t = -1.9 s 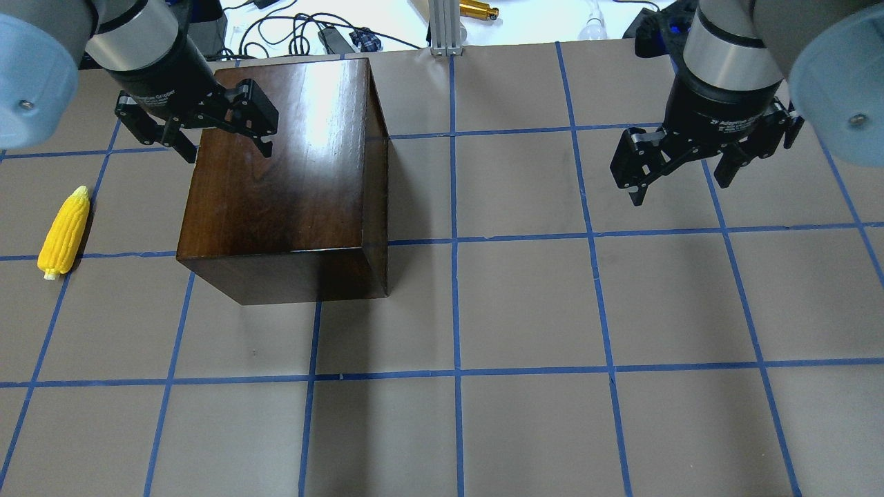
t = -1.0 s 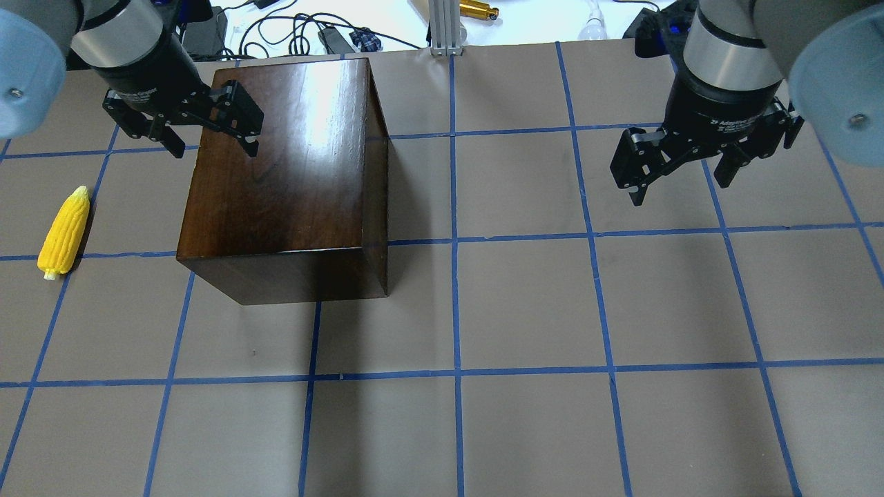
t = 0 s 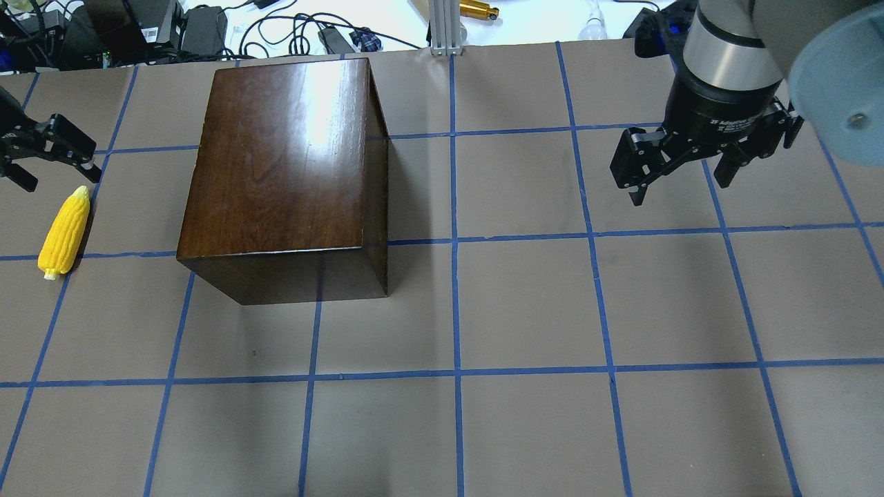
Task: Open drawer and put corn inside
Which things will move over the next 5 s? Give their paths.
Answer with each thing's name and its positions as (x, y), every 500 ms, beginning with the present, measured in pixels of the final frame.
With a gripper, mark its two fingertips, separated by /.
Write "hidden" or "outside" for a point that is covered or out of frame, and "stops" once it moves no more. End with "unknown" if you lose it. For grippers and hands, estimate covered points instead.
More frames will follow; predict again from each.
wooden drawer with pale interior: hidden hidden hidden hidden hidden hidden hidden (265, 181) (262, 181) (246, 182) (228, 183)
robot's left gripper: (38, 186)/(97, 178) (72, 202)/(124, 193) (101, 198)/(147, 188) (139, 177)/(175, 167) (155, 178)/(189, 167) (167, 180)/(201, 169) (173, 185)/(206, 175) (177, 191)/(210, 180) (173, 191)/(206, 181) (154, 196)/(187, 186) (131, 202)/(165, 190)

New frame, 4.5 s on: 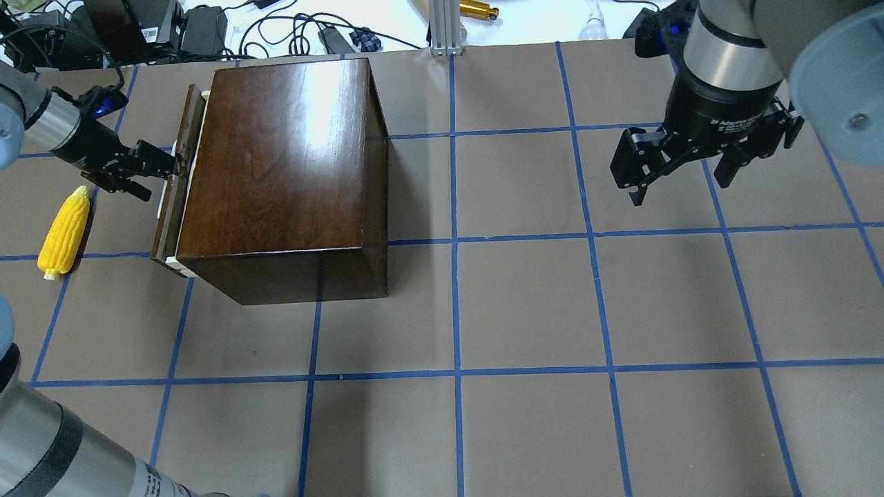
wooden drawer with pale interior: (245, 182) (227, 183) (210, 184) (196, 185) stops
robot's left gripper: (152, 197)/(186, 186) (130, 202)/(164, 190) (115, 206)/(149, 193) (100, 210)/(133, 198) (89, 204)/(123, 192) (39, 190)/(82, 182) (1, 204)/(48, 202) (21, 225)/(64, 226) (41, 241)/(82, 240) (49, 245)/(89, 244) (52, 245)/(89, 244)

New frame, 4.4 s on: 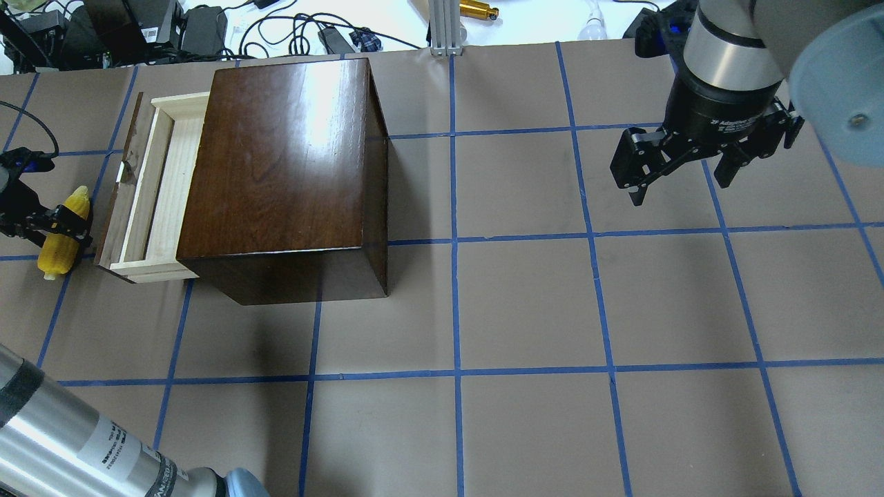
yellow corn cob: (64, 232) (63, 232) (62, 233) (62, 233) (56, 227) (54, 207) (79, 171) (104, 136) (142, 131) (164, 165) (164, 188)
robot's left gripper: (48, 244)/(88, 243) (51, 245)/(90, 244) (64, 247)/(84, 246) (64, 247)/(84, 246) (70, 247)/(77, 246) (64, 232)/(66, 232) (70, 193)/(73, 193) (123, 161)/(126, 160) (163, 158)/(166, 158) (150, 160)/(176, 157) (130, 156)/(183, 150)

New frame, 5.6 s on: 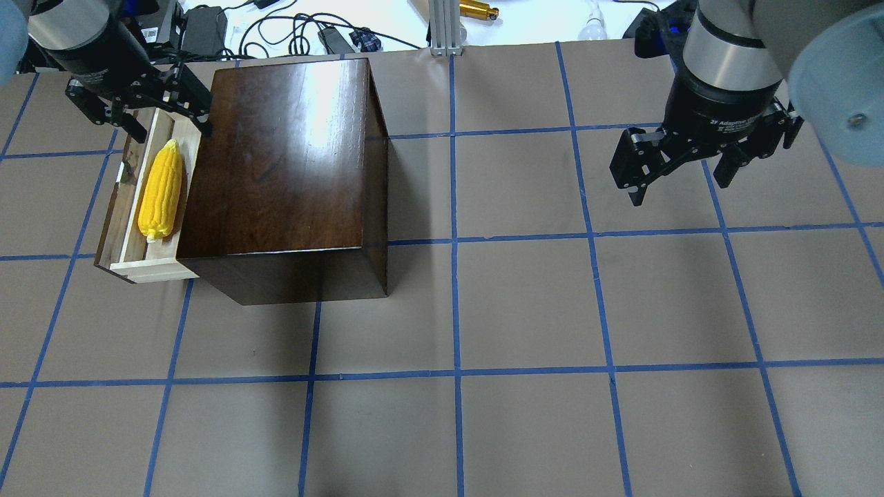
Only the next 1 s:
robot's left gripper: (148, 139)/(208, 133) (194, 153)/(262, 150) (199, 162)/(268, 161)

